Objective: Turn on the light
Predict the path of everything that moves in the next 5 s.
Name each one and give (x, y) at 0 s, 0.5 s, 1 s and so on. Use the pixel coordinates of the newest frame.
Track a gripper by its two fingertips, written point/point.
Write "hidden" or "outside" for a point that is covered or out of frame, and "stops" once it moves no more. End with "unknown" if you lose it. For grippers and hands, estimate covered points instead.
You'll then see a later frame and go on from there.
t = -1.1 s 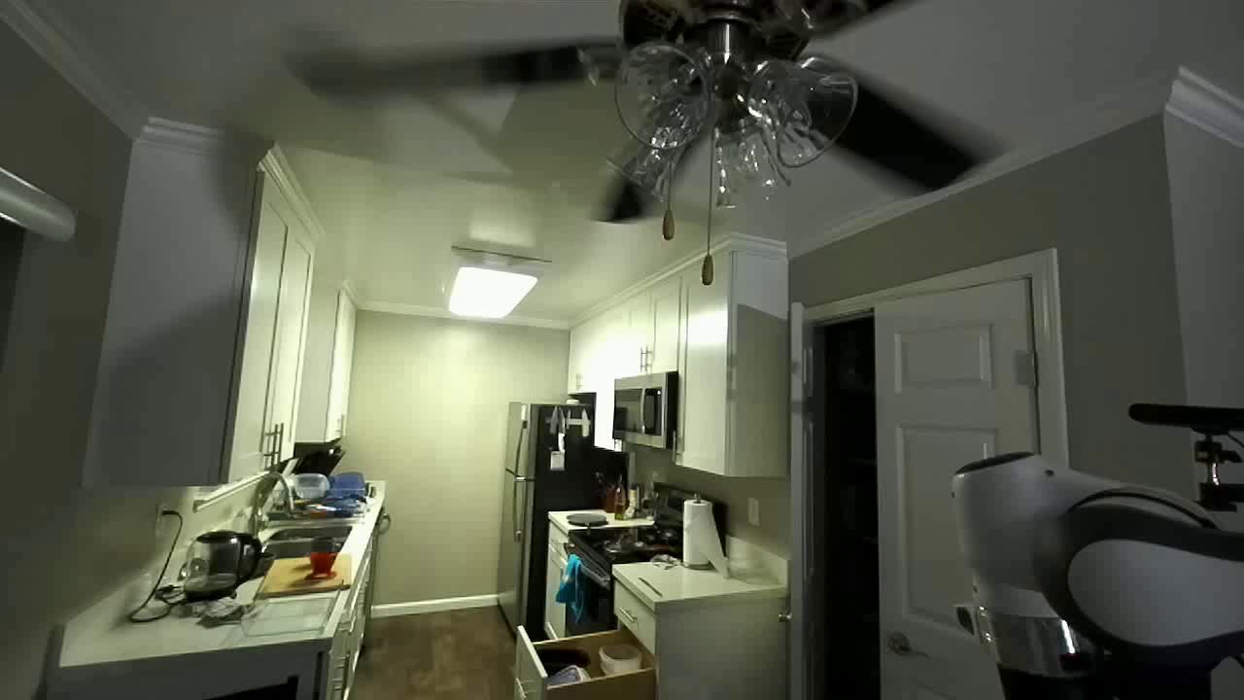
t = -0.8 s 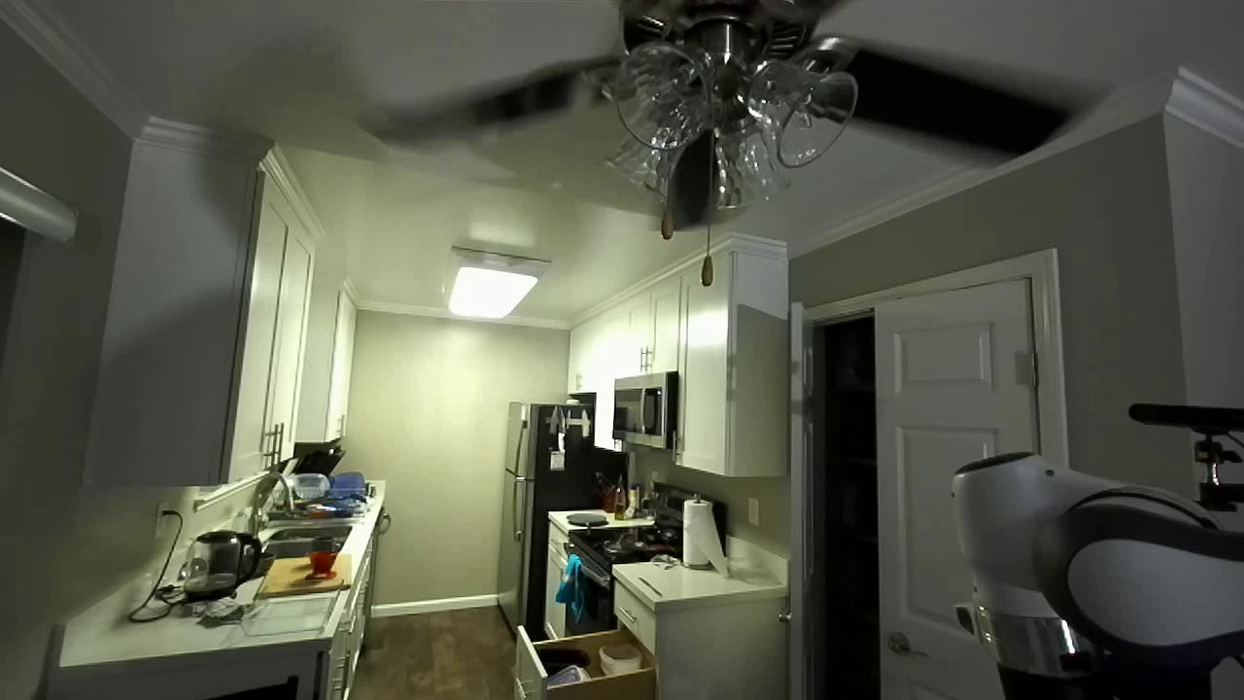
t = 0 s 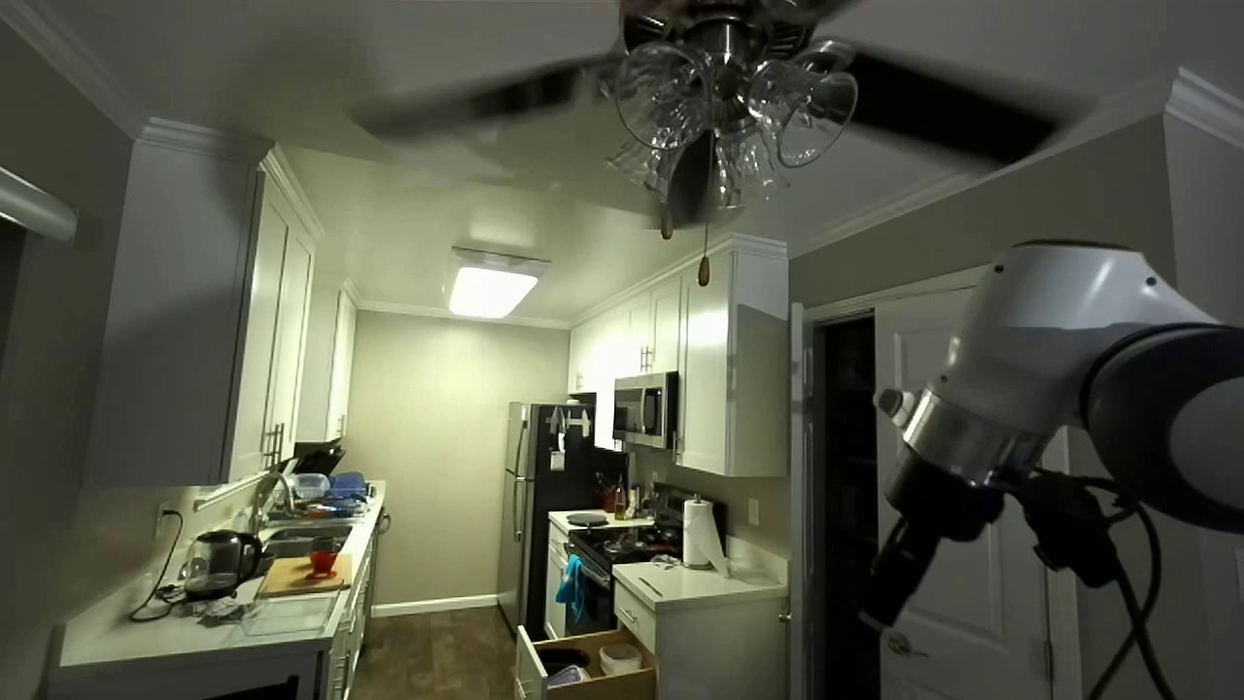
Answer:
black robot gripper: (875, 624)/(865, 616) (720, 443)/(713, 434) (707, 356)/(702, 346) (707, 341)/(706, 332) (707, 321)/(711, 313) (690, 284)/(743, 296) (694, 264)/(739, 278) (698, 264)/(723, 271) (702, 267)/(711, 269) (706, 273)/(714, 275) (709, 284)/(723, 286)

